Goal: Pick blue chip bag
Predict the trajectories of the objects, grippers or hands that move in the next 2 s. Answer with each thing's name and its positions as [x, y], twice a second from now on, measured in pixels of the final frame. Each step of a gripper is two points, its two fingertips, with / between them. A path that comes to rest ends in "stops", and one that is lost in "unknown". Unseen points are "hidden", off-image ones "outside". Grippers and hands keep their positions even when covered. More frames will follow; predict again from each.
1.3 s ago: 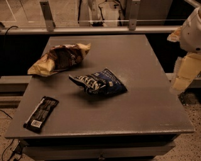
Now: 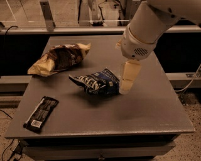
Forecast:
robot gripper: [123, 93]/[117, 47] [116, 94]/[110, 52] [110, 96]/[104, 56] [103, 94]/[99, 62] [97, 85]/[96, 71]

